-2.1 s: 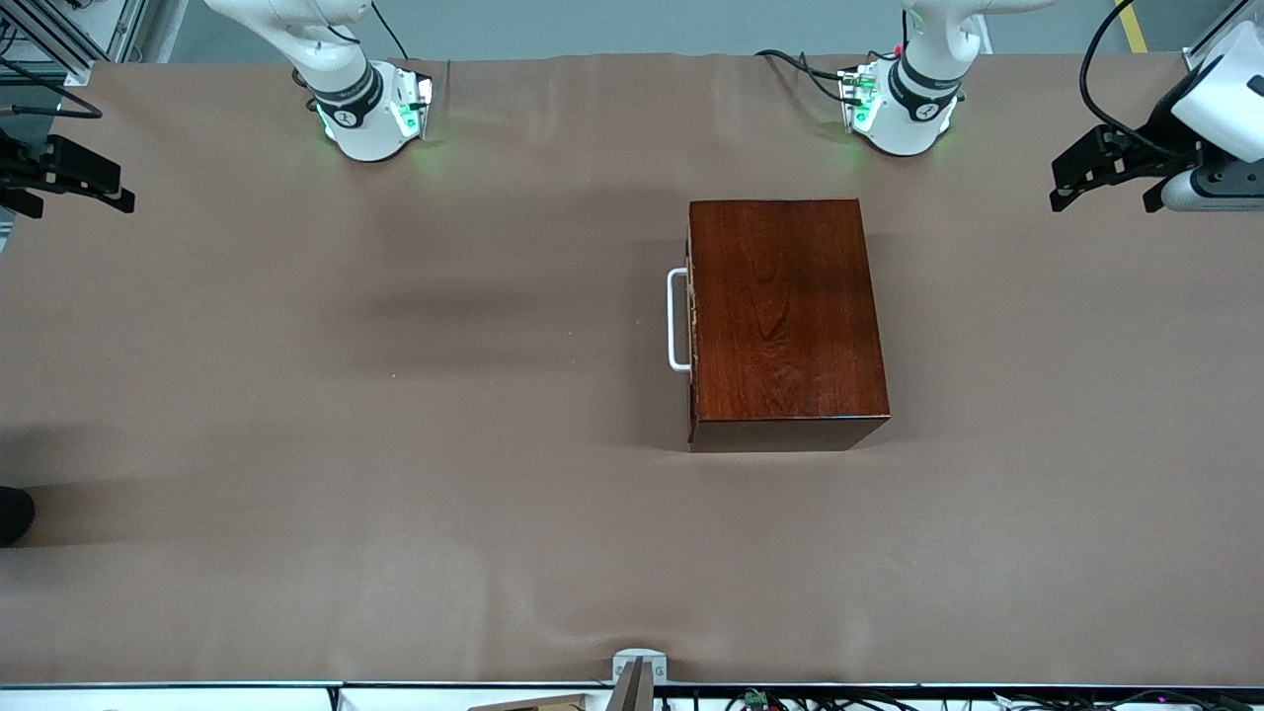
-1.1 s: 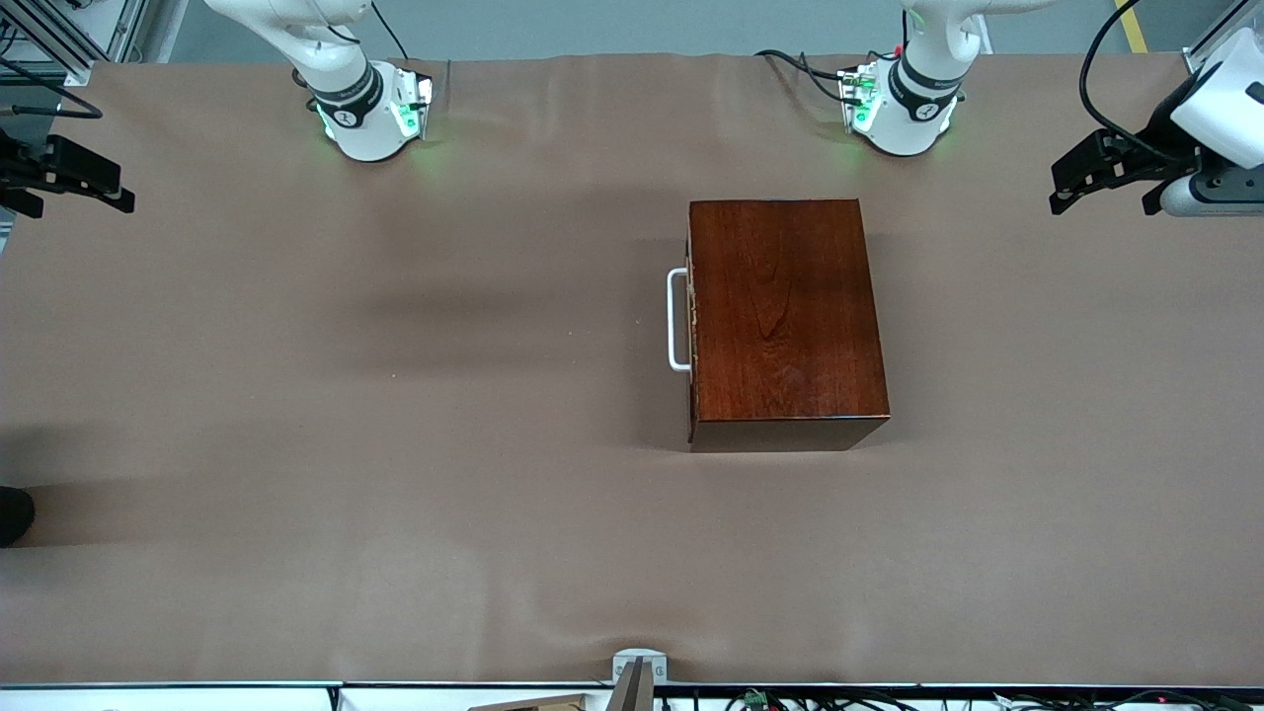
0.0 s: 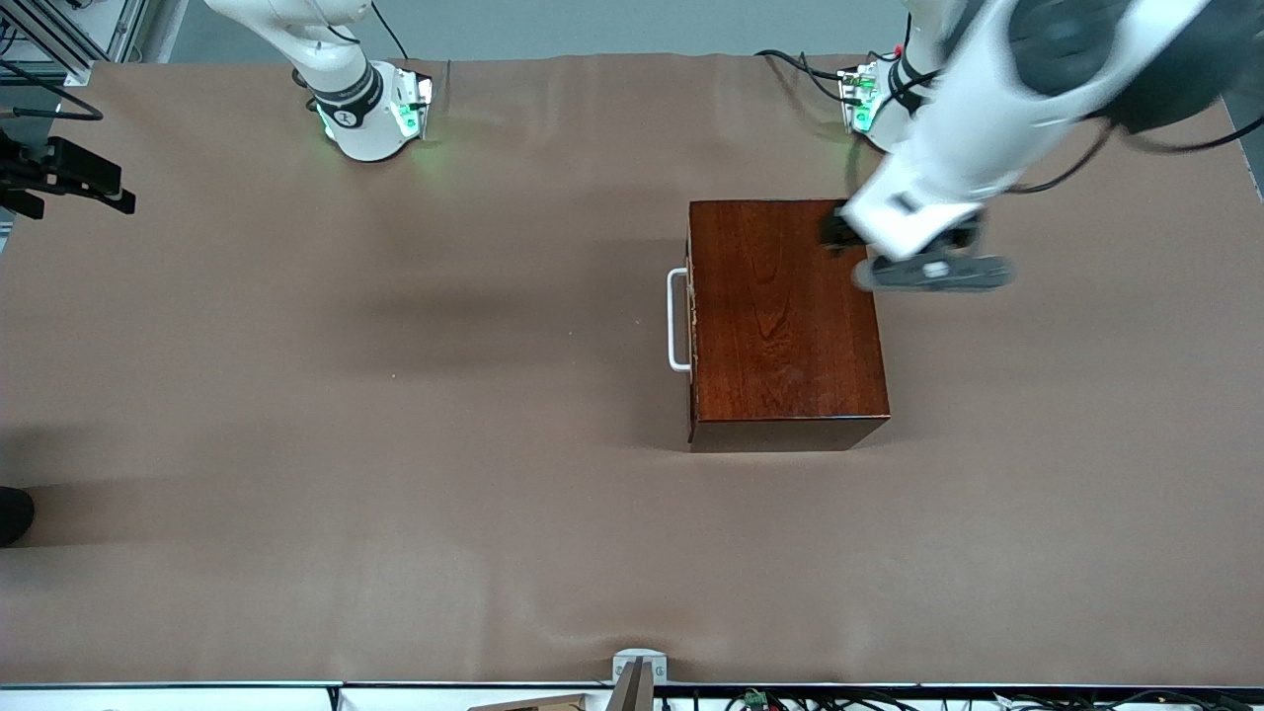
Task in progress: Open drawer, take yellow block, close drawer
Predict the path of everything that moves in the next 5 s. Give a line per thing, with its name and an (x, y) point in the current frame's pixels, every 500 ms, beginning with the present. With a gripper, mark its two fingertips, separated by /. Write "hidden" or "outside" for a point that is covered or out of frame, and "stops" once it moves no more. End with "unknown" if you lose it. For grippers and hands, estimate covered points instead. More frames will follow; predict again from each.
wooden drawer with white handle: (766, 322) (766, 322) (766, 322) (766, 322) (766, 322) (766, 322) (765, 322) (755, 322) (739, 322) (722, 324) (701, 324)
yellow block: hidden hidden hidden hidden hidden hidden hidden hidden (696, 304) (680, 306) (658, 306)
robot's left gripper: (836, 251)/(914, 252) (675, 298)/(745, 297) (603, 312)/(666, 307) (604, 325)/(662, 318) (618, 325)/(673, 318) (624, 324)/(677, 317) (624, 325)/(675, 318) (611, 330)/(663, 320) (589, 335)/(642, 321) (572, 337)/(625, 323) (562, 339)/(615, 324)

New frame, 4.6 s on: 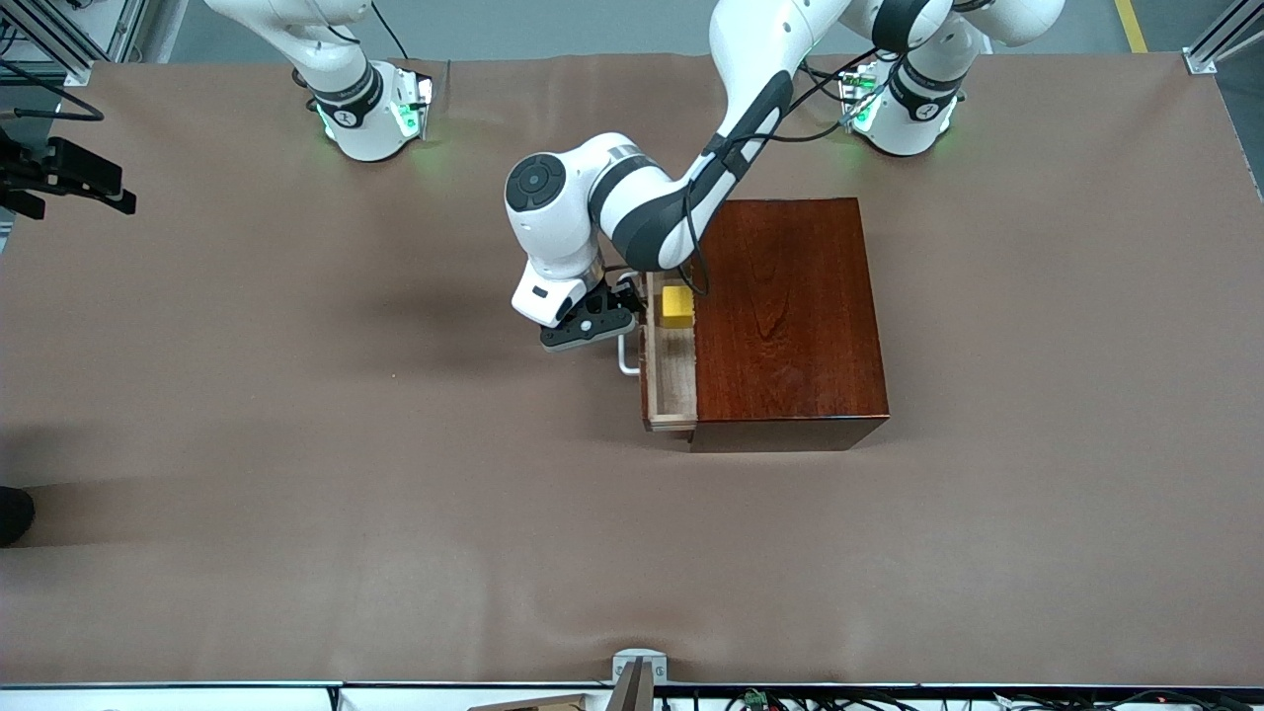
wooden drawer with white handle: (719, 324) (696, 324) (674, 324) (662, 324) stops
yellow block: (677, 306) (653, 306) (629, 306) (616, 306) stops
robot's left gripper: (569, 337)/(623, 323) (562, 339)/(615, 324) (500, 316)/(556, 308) (503, 321)/(561, 311) (605, 314)/(673, 290) (777, 318)/(854, 284) (1010, 290)/(1110, 270) (1125, 252)/(1224, 244) (1115, 207)/(1210, 202) (1106, 217)/(1200, 214) (1088, 220)/(1181, 219)
robot's right gripper: (46, 211)/(131, 206) (46, 211)/(131, 206) (58, 228)/(140, 223) (57, 237)/(136, 235) (65, 281)/(140, 281) (80, 284)/(152, 293) (151, 272)/(218, 289) (220, 263)/(283, 294) (314, 233)/(368, 280) (410, 226)/(447, 283) (512, 228)/(532, 289)

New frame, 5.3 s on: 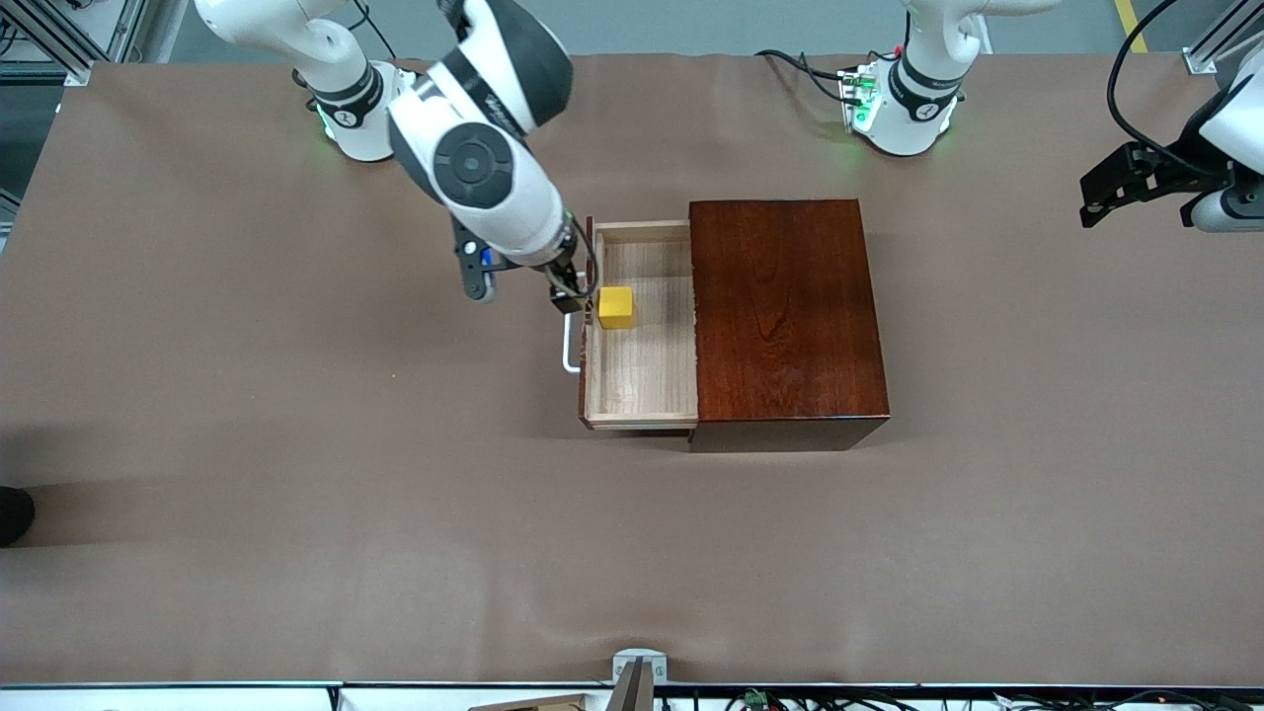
yellow block: (616, 306) (616, 306) (616, 306) (615, 309) (614, 310) (606, 310) (581, 310) (511, 313) (436, 320) (364, 329) (312, 340)
robot's left gripper: (1088, 221)/(1180, 219) (1074, 219)/(1167, 219) (1077, 218)/(1170, 218) (1077, 216)/(1170, 217) (1073, 218)/(1166, 219) (1057, 216)/(1149, 219) (918, 197)/(1004, 199) (720, 230)/(791, 215) (556, 301)/(610, 272) (507, 334)/(547, 303) (526, 356)/(556, 318)
robot's right gripper: (562, 234)/(576, 294) (609, 249)/(617, 307) (611, 266)/(620, 320) (613, 273)/(623, 326) (617, 281)/(625, 324) (617, 288)/(622, 320) (582, 288)/(588, 323) (508, 298)/(521, 333) (424, 308)/(446, 340) (356, 319)/(383, 344) (298, 328)/(328, 347)

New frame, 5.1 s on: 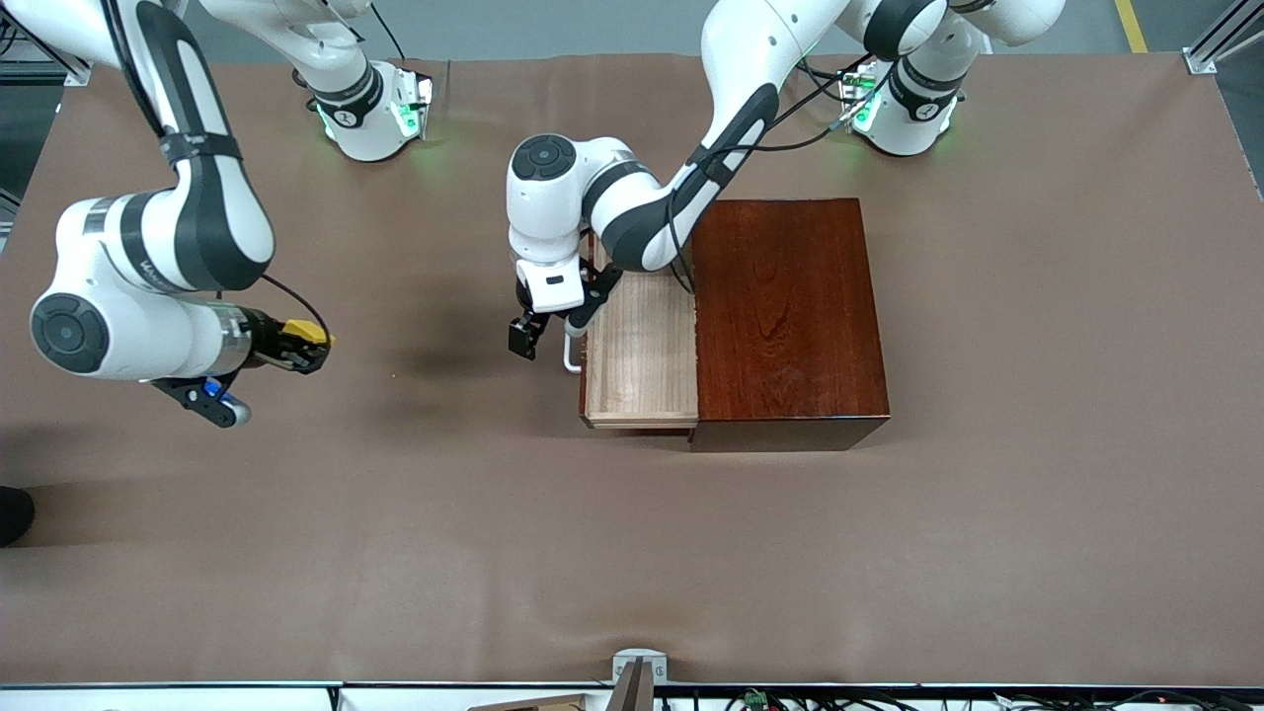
wooden drawer with white handle: (662, 324) (686, 324) (714, 323) (743, 323) (766, 322) stops
yellow block: (304, 342) (283, 352) (279, 356) stops
robot's left gripper: (529, 356)/(558, 317) (556, 365)/(580, 321) (594, 367)/(612, 319) (649, 362)/(662, 311) (653, 360)/(666, 309) (621, 347)/(648, 297) (722, 328)/(763, 272) (909, 312)/(971, 264) (1058, 270)/(1137, 244) (1090, 259)/(1179, 248) (1123, 233)/(1216, 232)
robot's right gripper: (293, 331)/(322, 349) (268, 344)/(297, 355) (240, 354)/(269, 357) (253, 358)/(280, 361) (258, 359)/(285, 361) (244, 358)/(290, 362) (206, 341)/(259, 344) (163, 311)/(224, 312) (112, 286)/(187, 280) (100, 269)/(183, 257) (73, 244)/(151, 235)

